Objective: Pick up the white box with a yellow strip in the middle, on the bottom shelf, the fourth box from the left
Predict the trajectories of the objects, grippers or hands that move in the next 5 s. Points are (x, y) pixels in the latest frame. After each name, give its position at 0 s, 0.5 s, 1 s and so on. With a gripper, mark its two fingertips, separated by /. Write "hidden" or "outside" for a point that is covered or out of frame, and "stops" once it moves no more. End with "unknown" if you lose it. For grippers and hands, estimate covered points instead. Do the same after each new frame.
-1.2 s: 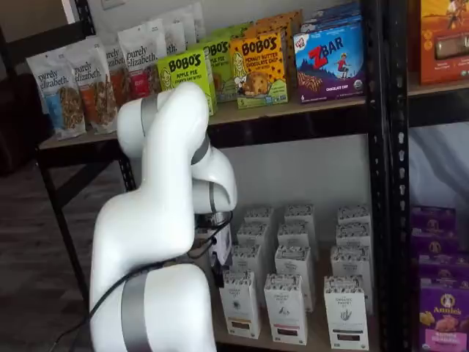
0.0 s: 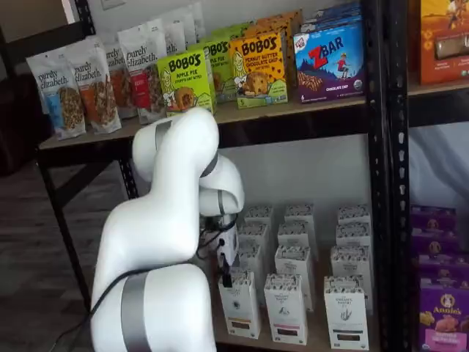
white box with yellow strip: (240, 304) (240, 304) (240, 304) (240, 304) (240, 304) (240, 304) (239, 305) (237, 307) (234, 310) (231, 313) (228, 316)
gripper: (228, 279)/(235, 260) (232, 281)/(239, 262) (234, 285)/(241, 267) (236, 289)/(243, 270) (237, 291)/(242, 274) (238, 291)/(243, 276) (236, 291)/(240, 280) (235, 293)/(238, 283) (232, 297)/(236, 286) (227, 298)/(231, 287) (222, 301)/(226, 288)

